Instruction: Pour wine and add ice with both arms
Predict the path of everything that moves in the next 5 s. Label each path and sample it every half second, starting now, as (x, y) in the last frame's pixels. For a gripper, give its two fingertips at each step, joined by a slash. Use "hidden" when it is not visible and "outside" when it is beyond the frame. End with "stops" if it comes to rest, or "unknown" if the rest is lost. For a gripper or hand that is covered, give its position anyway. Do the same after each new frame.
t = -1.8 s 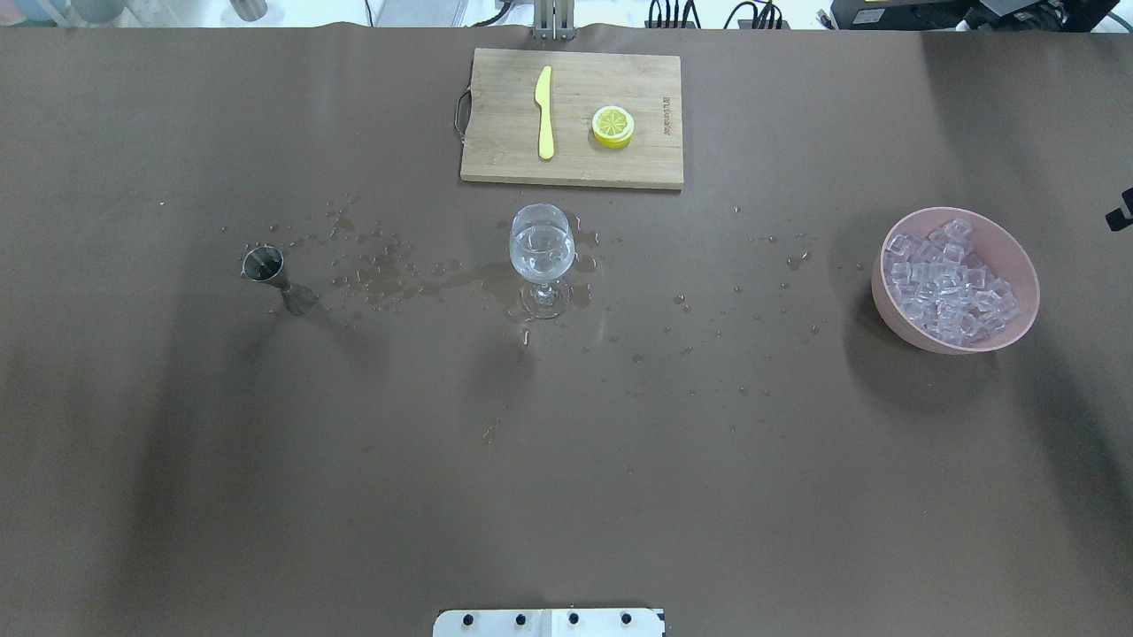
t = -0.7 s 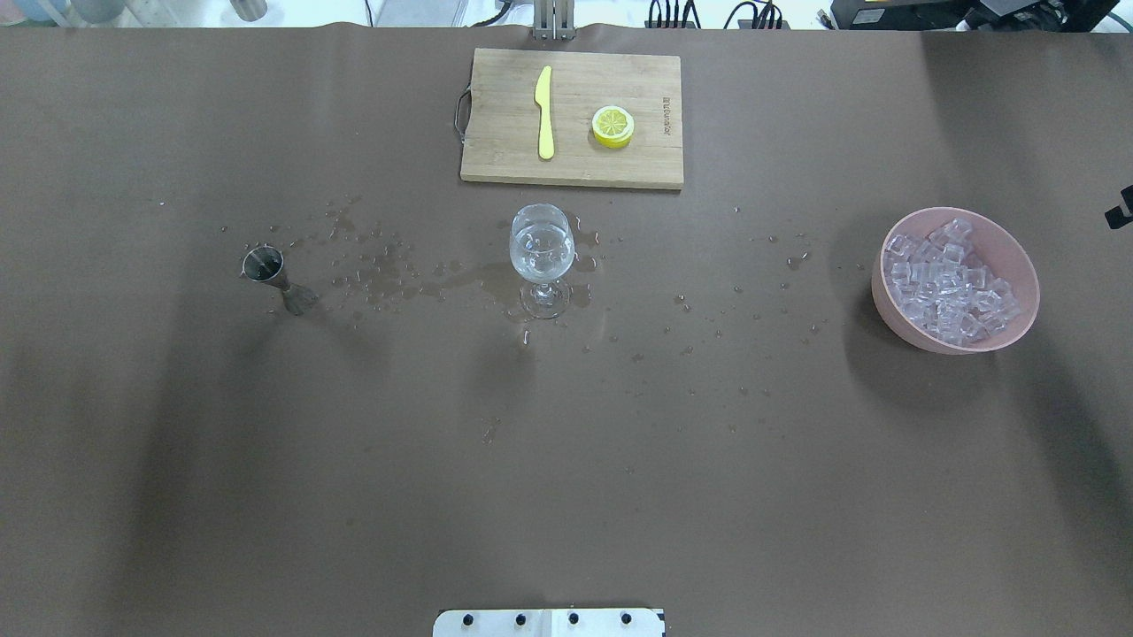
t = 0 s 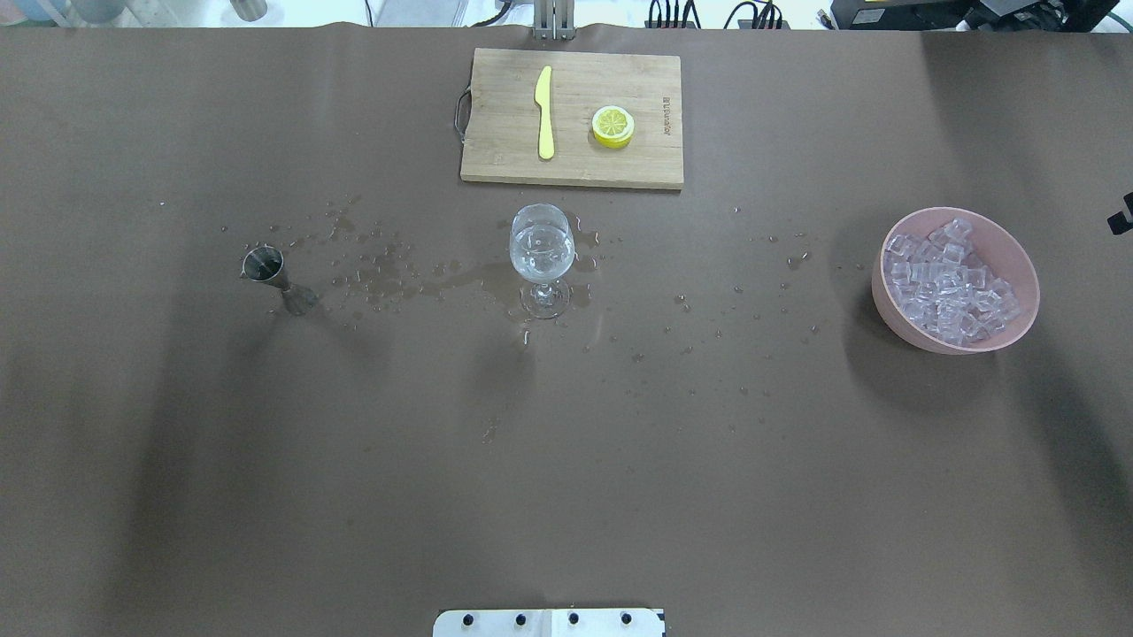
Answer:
robot's left gripper: outside outside outside outside outside (85, 226)/(129, 244) (157, 218)/(198, 242) (170, 227)/(211, 258) (159, 273)/(201, 307) (216, 313)/(261, 347) (273, 308)/(320, 340)
robot's right gripper: (1118, 223)/outside (1117, 221)/outside (1116, 219)/outside (1115, 219)/outside (1113, 222)/outside (1105, 224)/outside (1100, 226)/outside (1096, 230)/outside stops

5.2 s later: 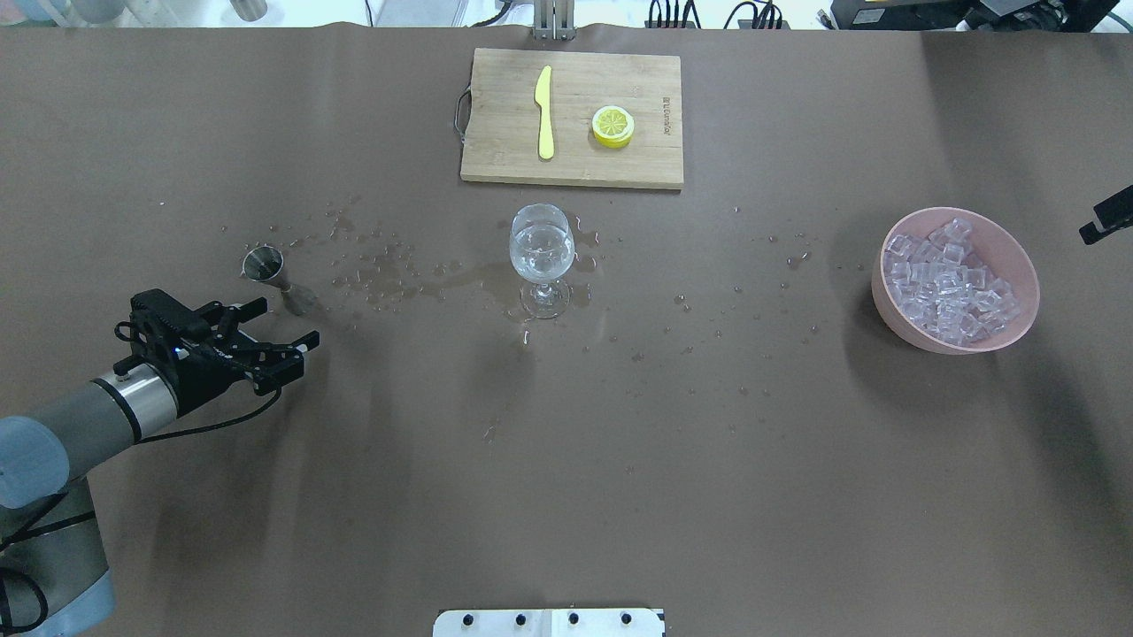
robot's left gripper: (269, 303)/(318, 335) (211, 291)/(267, 318) (222, 278)/(280, 304) (251, 276)/(309, 301) (266, 277)/(323, 301) (268, 276)/(324, 300) (265, 275)/(321, 299) (259, 266)/(315, 288) (268, 260)/(320, 280) (288, 256)/(316, 265) (298, 246)/(314, 252)

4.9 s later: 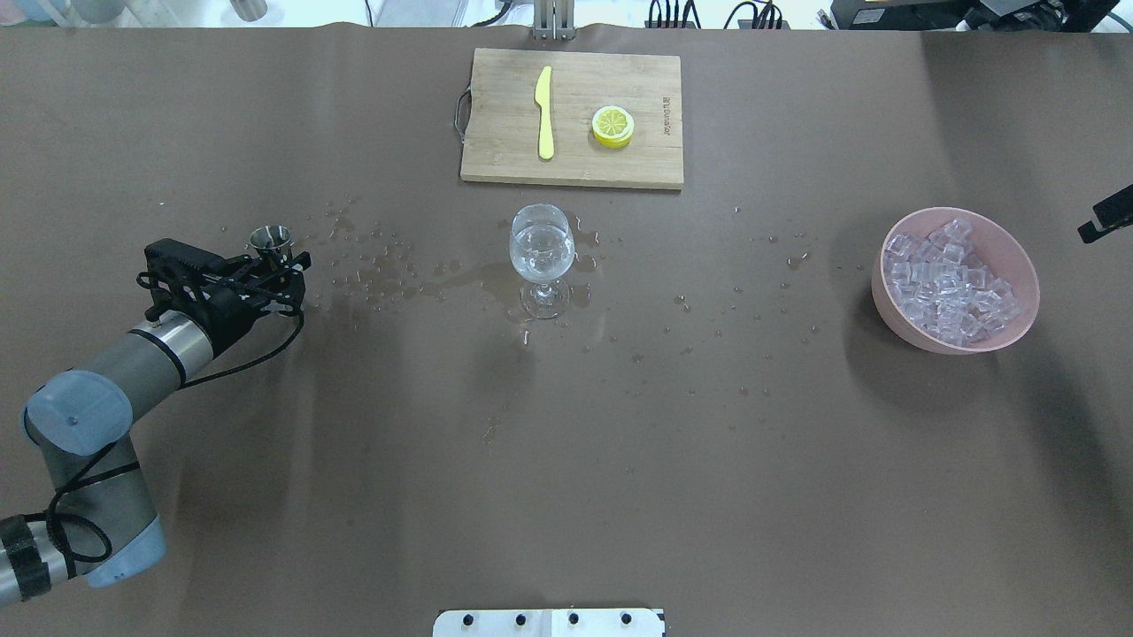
steel jigger: (281, 265) (313, 234) (364, 219) (411, 195) (424, 173) (434, 153) (444, 148) (448, 147) (462, 156) (476, 171) (482, 183)
robot's left gripper: (297, 249)/(312, 254) (327, 216)/(342, 221) (381, 203)/(397, 209) (426, 181)/(443, 187) (441, 144)/(459, 154) (443, 112)/(461, 129) (455, 115)/(470, 134) (457, 115)/(470, 135) (472, 130)/(484, 150) (484, 144)/(494, 165) (491, 156)/(498, 176)
robot's right gripper: (1088, 232)/outside (1088, 235)/outside (1085, 236)/outside (1080, 239)/outside (1076, 239)/(1130, 233) (1073, 240)/(1125, 235) stops

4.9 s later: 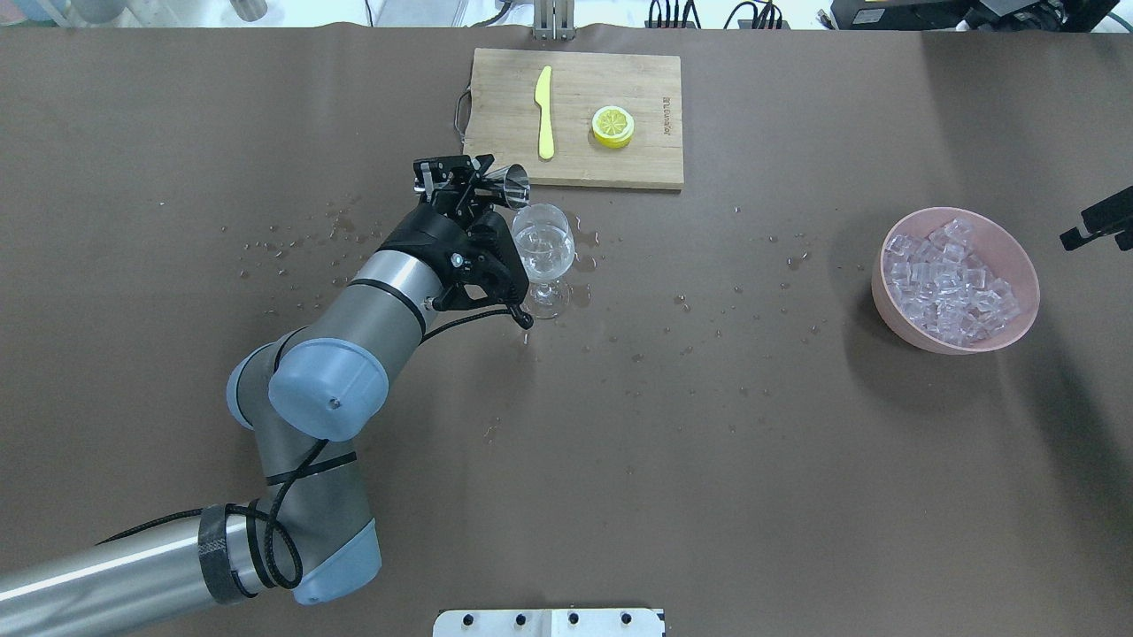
steel jigger: (482, 182) (487, 182) (491, 177) (492, 170) (482, 158) (444, 155) (348, 160) (218, 164) (124, 168) (119, 176) (122, 181)
robot's left gripper: (489, 155)/(497, 175) (499, 153)/(504, 173) (508, 149)/(511, 169) (513, 144)/(512, 164) (509, 138)/(507, 158) (458, 124)/(467, 146) (368, 136)/(388, 151) (179, 125)/(202, 131) (122, 154)/(143, 156) (122, 165)/(141, 164) (125, 170)/(143, 168)
robot's right gripper: (1069, 240)/(1121, 239) (1069, 240)/(1121, 239) (1068, 240)/(1118, 239) (1066, 238)/(1116, 238) (1062, 233)/(1112, 231) (1055, 221)/(1104, 219) (1051, 212)/(1103, 212) (1039, 193)/(1094, 194) (1011, 189)/(1072, 187) (1001, 196)/(1062, 192) (977, 219)/(1036, 213)

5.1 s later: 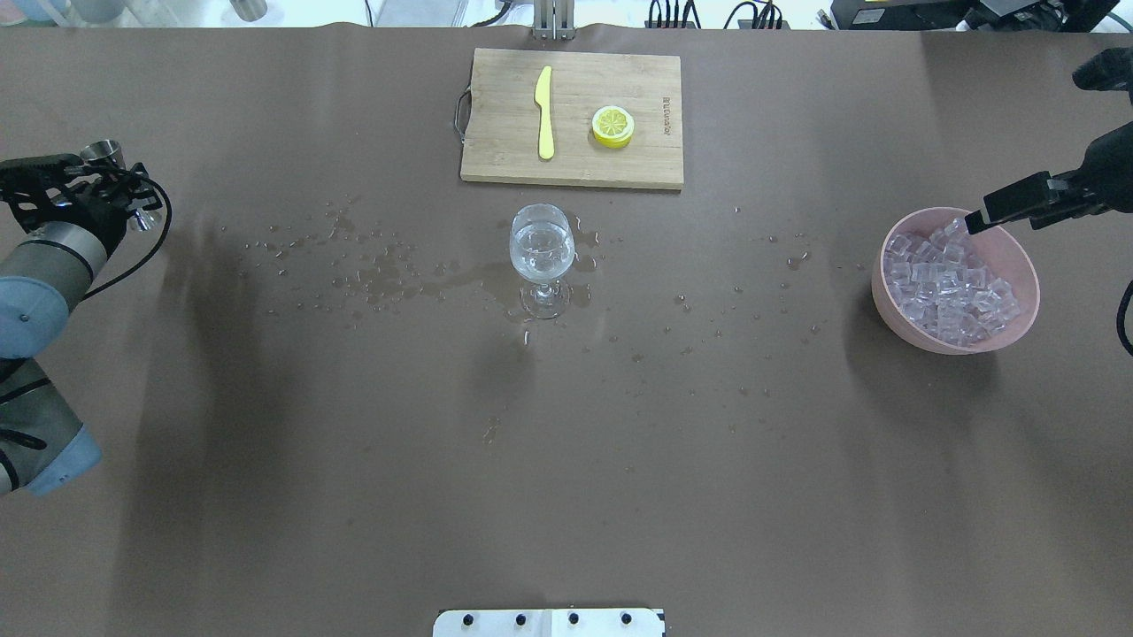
robot's left gripper: (126, 170)/(144, 168) (127, 176)/(146, 174) (128, 179)/(148, 177) (123, 180)/(154, 177) (107, 189)/(167, 183) (82, 230)/(144, 226) (54, 312)/(111, 310) outside/(17, 315) outside outside outside
robot's right gripper: (972, 223)/(1032, 217) (958, 232)/(1018, 226) (954, 232)/(1014, 226) (952, 231)/(1012, 226) (950, 232)/(1011, 227) (949, 233)/(1009, 228) (948, 232)/(1009, 227) (923, 245)/(989, 240) (945, 276)/(1014, 269) (908, 276)/(970, 267) (916, 281)/(959, 271)

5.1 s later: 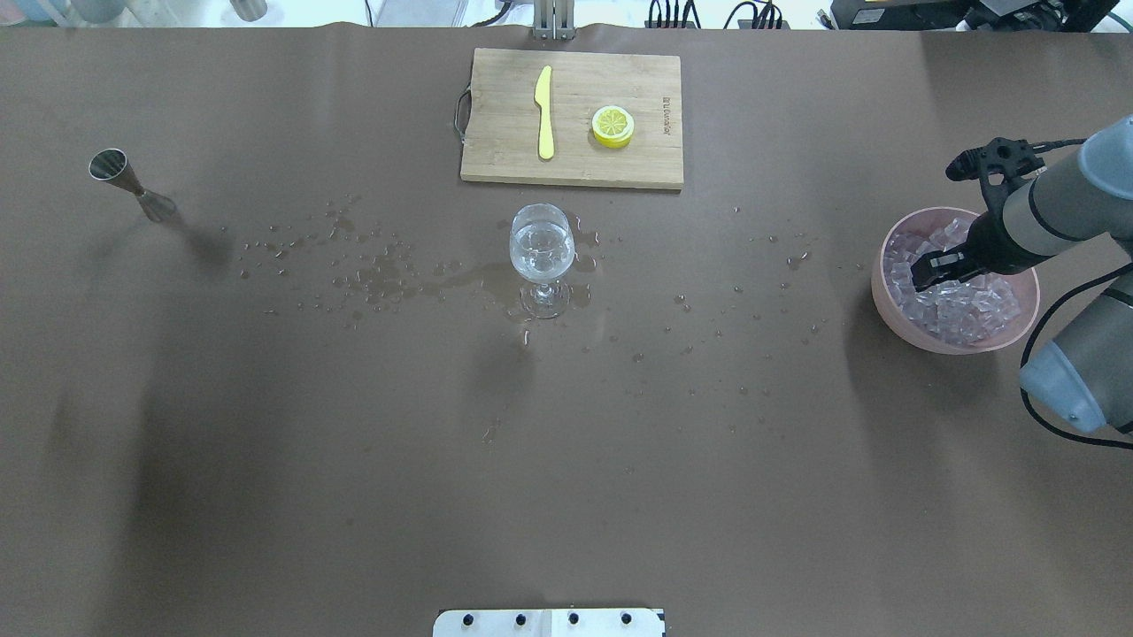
clear ice cube: (921, 287) (912, 258) (901, 230) (760, 209) (618, 188) (538, 188) (533, 210) (535, 227) (538, 237) stops
robot's left gripper: outside outside outside outside outside/(2, 273) outside/(9, 266) outside/(10, 267) outside/(10, 267) outside/(17, 261) outside/(30, 250) outside/(34, 248)
robot's right gripper: (919, 282)/(959, 273) (933, 279)/(950, 275) (894, 225)/(911, 222) (727, 193)/(747, 194) (567, 181)/(587, 185) (523, 180)/(543, 186) (523, 205)/(544, 211) (513, 201)/(562, 216) (631, 158)/(703, 180) (918, 141)/(981, 142) (1094, 170)/outside

